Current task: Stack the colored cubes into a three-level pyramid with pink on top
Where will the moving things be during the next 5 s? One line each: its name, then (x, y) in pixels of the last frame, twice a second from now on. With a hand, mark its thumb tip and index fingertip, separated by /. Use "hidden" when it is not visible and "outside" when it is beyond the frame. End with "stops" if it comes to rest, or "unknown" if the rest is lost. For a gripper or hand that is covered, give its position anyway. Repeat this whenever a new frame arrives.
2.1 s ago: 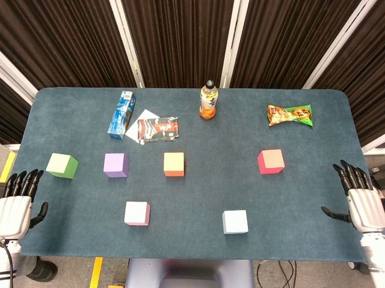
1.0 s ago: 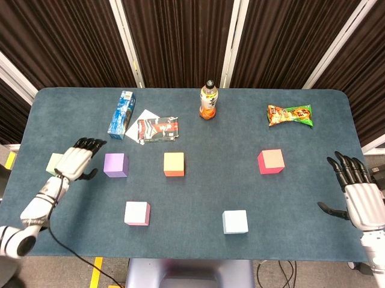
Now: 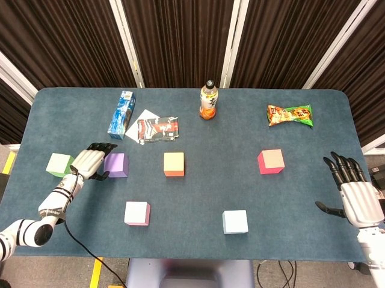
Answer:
purple cube: (116, 165) (117, 165) (131, 160) (147, 160) (152, 163) (156, 164) stops
left robot hand: (109, 172)/(117, 145) (112, 177)/(122, 151) (128, 169)/(135, 146) (144, 169)/(153, 147) (150, 172)/(159, 150) (155, 172)/(163, 151) (156, 172)/(165, 150) (155, 173)/(166, 147) (140, 170)/(149, 140) (119, 167)/(124, 135) (115, 172)/(120, 139)
right robot hand: (315, 202)/(324, 157) (318, 202)/(326, 158) (318, 202)/(327, 157) (321, 203)/(331, 158) (324, 203)/(335, 158) (326, 203)/(337, 158) (327, 203)/(339, 158) (326, 203)/(337, 159) (300, 215)/(300, 172) (259, 235)/(247, 195) (240, 238)/(230, 206)

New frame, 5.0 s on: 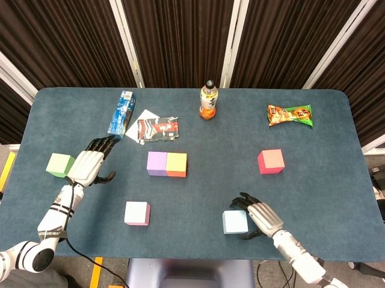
light blue cube: (235, 222) (229, 196) (213, 173) (200, 166) (195, 165) (194, 166) (194, 166) (194, 166) (193, 166) (189, 165) (189, 165)
left robot hand: (115, 172)/(120, 139) (111, 173)/(116, 140) (107, 174)/(110, 140) (106, 174)/(108, 141) (107, 175)/(109, 142) (108, 175)/(110, 142) (108, 176)/(111, 143) (108, 176)/(110, 143) (108, 177)/(110, 144) (99, 177)/(101, 144) (71, 174)/(71, 144)
right robot hand: (240, 238)/(230, 206) (229, 208)/(226, 181) (211, 183)/(211, 159) (198, 174)/(199, 152) (192, 174)/(193, 152) (192, 174)/(192, 152) (193, 174)/(192, 150) (201, 173)/(197, 137) (207, 167)/(204, 133) (202, 166)/(197, 132) (227, 166)/(223, 127)

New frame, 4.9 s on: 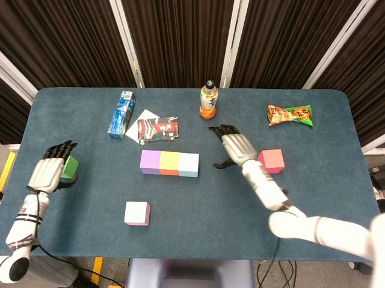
green cube: (62, 166) (62, 166) (65, 164) (78, 158) (125, 145) (155, 146) (161, 156) stops
left robot hand: (77, 175)/(77, 143) (52, 173)/(55, 144) (57, 172)/(63, 146) (73, 167)/(75, 145) (119, 155)/(122, 130) (149, 156)/(153, 131) (155, 164)/(159, 139) (153, 164)/(158, 135) (155, 169)/(159, 137) (152, 167)/(164, 137) (153, 165)/(162, 141)
right robot hand: (214, 164)/(209, 128) (269, 172)/(269, 128) (277, 180)/(279, 137) (283, 179)/(288, 136) (292, 182)/(300, 139) (300, 181)/(309, 139) (300, 183)/(309, 140) (302, 184)/(312, 140) (304, 184)/(315, 140) (307, 183)/(318, 139) (307, 182)/(319, 139)

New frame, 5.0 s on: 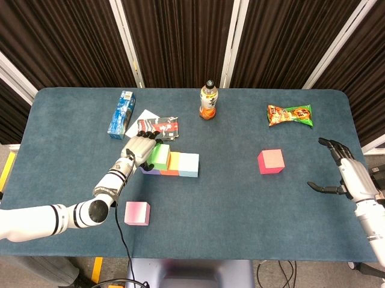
left robot hand: (153, 165)/(162, 141) (156, 164)/(164, 139) (157, 164)/(165, 140) (156, 164)/(164, 140) (156, 164)/(165, 137) (156, 164)/(164, 139) (156, 164)/(164, 140) (156, 165)/(165, 139) (156, 166)/(165, 135) (134, 162)/(139, 128) (110, 167)/(112, 133)
right robot hand: (307, 182)/(319, 139) (308, 182)/(319, 139) (308, 182)/(319, 139) (308, 182)/(319, 139) (308, 182)/(319, 139) (308, 182)/(319, 139) (308, 182)/(319, 139) (308, 182)/(319, 139) (308, 182)/(319, 139) (298, 180)/(303, 140) (283, 176)/(282, 141)

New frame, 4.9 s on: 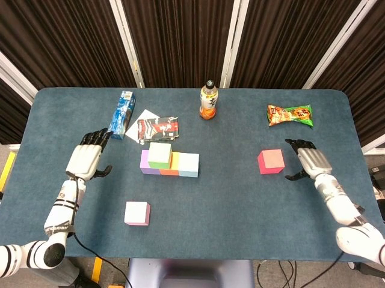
red cube: (271, 161) (271, 161) (263, 159) (227, 156) (199, 156) (185, 156) (183, 156) stops
left robot hand: (111, 166)/(112, 132) (109, 172)/(110, 137) (101, 174)/(102, 140) (101, 181)/(104, 148) (101, 185)/(105, 152) (100, 186)/(104, 152) stops
right robot hand: (285, 176)/(285, 140) (274, 172)/(272, 144) (265, 170)/(266, 145) (230, 167)/(231, 140) (201, 167)/(202, 140) (188, 166)/(189, 140) (185, 167)/(188, 140) (185, 167)/(188, 139) (189, 165)/(190, 139) (188, 164)/(188, 139) (185, 165)/(187, 140)

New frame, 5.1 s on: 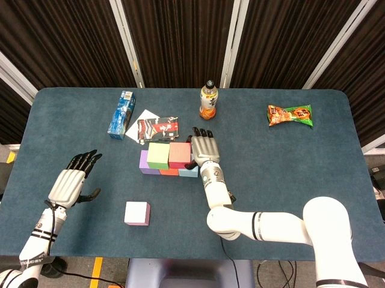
left robot hand: (100, 188)/(102, 154) (100, 190)/(102, 155) (100, 190)/(103, 156) (100, 190)/(103, 156) (100, 191)/(103, 156) (100, 191)/(103, 157) (101, 191)/(103, 157) (101, 191)/(103, 157) (100, 191)/(103, 157) (102, 190)/(105, 156) (107, 204)/(119, 173)
right robot hand: (185, 166)/(187, 140) (185, 166)/(187, 142) (184, 167)/(186, 142) (185, 166)/(187, 142) (183, 167)/(186, 142) (183, 167)/(186, 143) (183, 167)/(186, 143) (183, 167)/(186, 142) (183, 167)/(185, 142) (185, 168)/(187, 136) (227, 158)/(230, 123)

